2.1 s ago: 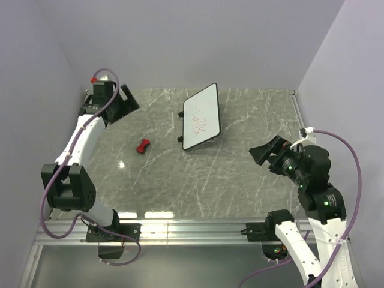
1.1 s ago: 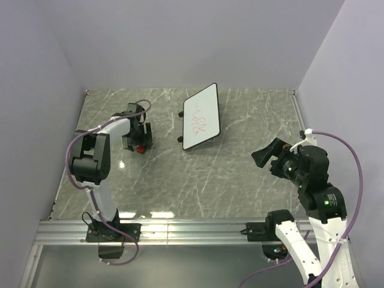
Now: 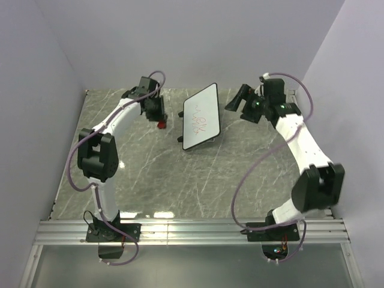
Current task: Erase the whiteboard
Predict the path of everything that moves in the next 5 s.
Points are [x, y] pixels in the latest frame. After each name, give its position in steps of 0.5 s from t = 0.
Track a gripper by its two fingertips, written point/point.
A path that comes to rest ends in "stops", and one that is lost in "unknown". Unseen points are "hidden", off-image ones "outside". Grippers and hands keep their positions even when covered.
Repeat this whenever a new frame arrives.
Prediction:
red bone-shaped eraser: [162, 122] [185, 117] [200, 119] [200, 121] [187, 126] [208, 125] [189, 132] [197, 133] [205, 134] [195, 139] [203, 136]
robot's left gripper: [161, 121]/[166, 120] [182, 117]/[187, 117] [201, 116]/[204, 116] [204, 119]/[208, 119] [185, 126]/[188, 125] [214, 124]/[217, 123] [190, 132]/[193, 131] [199, 132]/[203, 131] [207, 134]/[211, 133] [191, 140]/[194, 139] [209, 135]/[213, 135]
robot's right gripper: [227, 108]/[240, 116] [208, 102]/[217, 106] [209, 112]/[210, 112] [210, 112]/[210, 112] [209, 112]/[209, 112] [210, 113]/[210, 113] [210, 113]/[210, 113] stops

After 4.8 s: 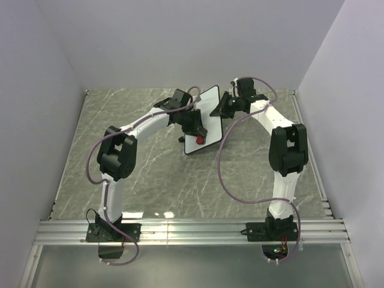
red bone-shaped eraser: [201, 137] [208, 134] [190, 118] [193, 116] [204, 112] [187, 112] [155, 107] [137, 124] [136, 132] [134, 138] [133, 141]
black-framed whiteboard: [203, 120] [203, 120] [202, 123] [202, 123] [202, 124] [202, 124] [199, 125] [197, 115] [195, 118] [194, 121] [194, 122]
robot's left gripper: [202, 137]/[206, 136] [208, 133]/[212, 132] [188, 118]/[191, 117] [195, 116]/[199, 115] [205, 110]/[208, 110] [188, 112]/[191, 112] [154, 106]/[158, 104] [136, 127]/[140, 124] [134, 135]/[138, 133] [132, 138]/[136, 136] [119, 147]/[136, 139]
robot's right gripper: [211, 116]/[211, 116] [211, 116]/[211, 116] [211, 119]/[211, 119] [211, 120]/[211, 120] [211, 121]/[211, 121] [211, 121]/[211, 121] [204, 126]/[207, 128] [202, 111]/[202, 111] [201, 119]/[201, 119] [193, 117]/[202, 122] [204, 116]/[214, 122]

